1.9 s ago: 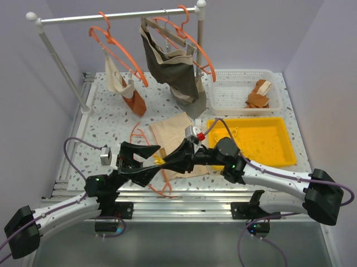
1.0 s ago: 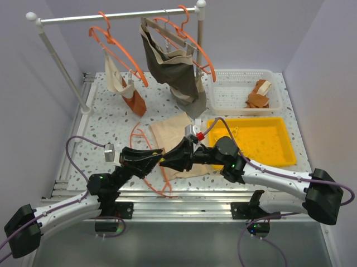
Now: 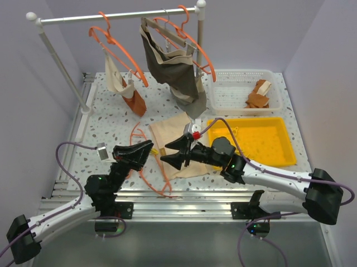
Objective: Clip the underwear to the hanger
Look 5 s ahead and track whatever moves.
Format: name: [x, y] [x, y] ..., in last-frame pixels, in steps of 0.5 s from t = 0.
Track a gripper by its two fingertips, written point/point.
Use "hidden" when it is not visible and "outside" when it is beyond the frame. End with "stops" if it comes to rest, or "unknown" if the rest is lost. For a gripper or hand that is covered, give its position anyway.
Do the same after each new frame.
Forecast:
orange plastic hanger: [150, 163] [150, 163] [150, 163] [149, 164] [145, 165] [146, 157] [147, 151] [147, 145] [139, 148] stops
yellow clothespin: [153, 151] [145, 150] [143, 149] [143, 150] [143, 150] [143, 151] [142, 151] [142, 151] [142, 154] stops
yellow clothespin: [152, 152] [152, 152] [152, 152] [151, 152] [147, 154] [150, 147] [153, 141] [156, 136] [148, 139] [149, 144] [149, 144]
robot's left gripper: [151, 140]/[152, 142] [139, 138]/[141, 138] [138, 140]/[140, 140] [139, 141]/[141, 141] [139, 141]/[141, 141] [139, 141]/[141, 141] [138, 141]/[140, 141] [137, 142]/[139, 142] [139, 145]/[141, 145] stops
robot's right gripper: [161, 157]/[165, 146] [157, 166]/[162, 158] [155, 166]/[159, 159] [154, 164]/[157, 160] [152, 162]/[153, 161] [155, 153]/[156, 153] [165, 151]/[166, 151] [156, 144]/[157, 144] [148, 146]/[149, 146] [150, 149]/[157, 148] [163, 152]/[170, 150]

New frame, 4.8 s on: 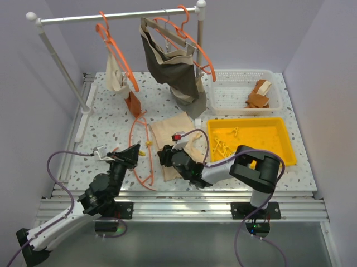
orange plastic hanger: [139, 151] [139, 151] [139, 151] [139, 151] [139, 151] [140, 151] [146, 150] [153, 149] [156, 151] [151, 146] [150, 142]
yellow clothespin: [141, 153] [149, 156] [149, 156] [143, 156] [136, 156] [136, 156] [136, 157] [137, 157] [138, 157] [140, 156] [142, 154]
yellow clothespin: [149, 144] [149, 144] [149, 144] [149, 144] [149, 144] [149, 143] [151, 141] hidden [165, 146] [161, 141] hidden
robot's left gripper: [136, 144]/[138, 144] [144, 148]/[146, 147] [149, 154]/[151, 152] [135, 148]/[136, 147] [129, 150]/[131, 148] [129, 150]/[130, 148] [129, 150]/[131, 149] [131, 150]/[132, 149] [132, 149]/[134, 147] [134, 149]/[135, 147] [136, 146]/[138, 145]
robot's right gripper: [158, 151]/[165, 150] [170, 151]/[177, 149] [174, 152]/[182, 150] [160, 150]/[166, 147] [147, 141]/[151, 138] [144, 134]/[149, 132] [145, 133]/[146, 133] [150, 130]/[151, 130] [161, 135]/[162, 135] [162, 129]/[163, 129] [161, 123]/[162, 124]

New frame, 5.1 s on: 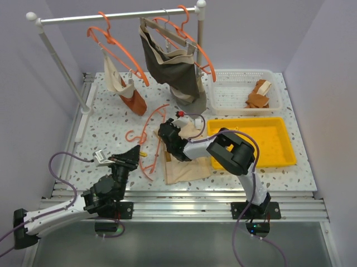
yellow clothespin: [142, 154] [149, 151] [156, 149] [161, 158] [160, 155] [157, 153] stops
robot's left gripper: [137, 146]/[138, 145] [143, 143]/[145, 142] [153, 138]/[156, 138] [160, 149]/[163, 149] [161, 148]/[163, 148] [154, 141]/[156, 141] [151, 141]/[154, 141] [152, 144]/[154, 144] stops
robot's right gripper: [163, 124]/[163, 124] [160, 121]/[168, 123] [169, 122]/[180, 123] [179, 127]/[190, 127] [180, 130]/[191, 129] [177, 136]/[188, 135] [175, 140]/[185, 138] [165, 156]/[174, 151] [165, 171]/[174, 164] [168, 177]/[177, 170] [170, 178]/[179, 171]

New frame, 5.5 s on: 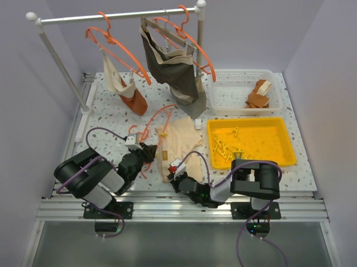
yellow clothespin: [155, 154] [156, 155] [158, 155] [159, 155] [159, 155] [159, 154] [160, 153] [160, 153] [160, 154] [162, 156] [162, 158]
robot's left gripper: [153, 145]/[156, 145] [155, 145]/[157, 145] [156, 146]/[158, 146] [157, 146]/[159, 146] [157, 146]/[159, 145] [157, 145]/[159, 145] [157, 145]/[160, 145] [157, 142]/[159, 142] [158, 145]/[160, 145] [160, 147]/[162, 147] [161, 149]/[163, 149]

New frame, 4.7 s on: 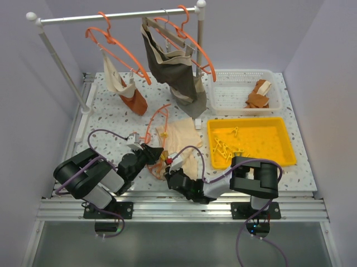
yellow clothespin: [162, 156] [162, 158] [162, 160] [162, 162] [162, 162] [161, 161] [160, 160] stops
yellow clothespin: [163, 135] [166, 136] stops
robot's left gripper: [160, 148]/[163, 147] [161, 149]/[163, 149] [162, 152]/[164, 152] [162, 154]/[167, 153] [160, 152]/[166, 151] [159, 148]/[166, 147] [149, 129]/[155, 130] [147, 130]/[155, 131] [156, 145]/[164, 146] [154, 149]/[163, 150] [151, 147]/[160, 147]
robot's right gripper: [165, 174]/[165, 174] [165, 174]/[165, 174] [165, 175]/[165, 175] [165, 176]/[165, 175] [170, 177]/[170, 177] [167, 180]/[173, 176] [170, 178]/[178, 172] [176, 167]/[186, 161] [177, 142]/[185, 139] [178, 145]/[183, 143] [180, 147]/[184, 146]

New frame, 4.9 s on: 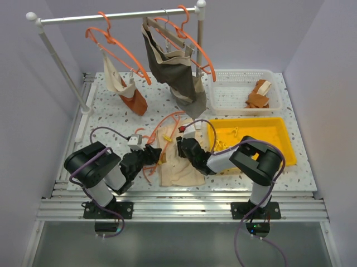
orange plastic hanger: [158, 145] [158, 145] [158, 146] [158, 146] [158, 146] [158, 146] [160, 146] [162, 147] [156, 150] [149, 155] [148, 158]
beige underwear: [181, 154] [178, 160] [178, 160] [178, 160] [178, 160] [178, 160] [180, 161] [183, 162] stops
yellow clothespin: [158, 161] [156, 162] [156, 162] [156, 161] [156, 161] [156, 161] [160, 162] [166, 164] [163, 167] [158, 171] [158, 173]
yellow clothespin: [167, 138] [167, 140] [168, 141] [168, 141] [168, 141] [168, 141] [169, 141] [171, 142] [165, 145] [158, 149] [158, 151]
robot's left gripper: [152, 147]/[161, 148] [151, 147]/[160, 147] [150, 141]/[159, 141] [146, 130]/[156, 131] [144, 131]/[154, 132] [143, 131]/[153, 132] [142, 132]/[153, 133] [142, 133]/[152, 133] [141, 132]/[152, 133] [140, 135]/[151, 135] [137, 134]/[147, 135]
robot's right gripper: [178, 145]/[183, 144] [177, 159]/[182, 157] [178, 152]/[185, 150] [176, 129]/[183, 128] [175, 126]/[181, 126] [177, 128]/[183, 127] [177, 127]/[180, 126] [176, 122]/[178, 122] [164, 124]/[165, 124] [151, 131]/[152, 131] [149, 135]/[158, 132]

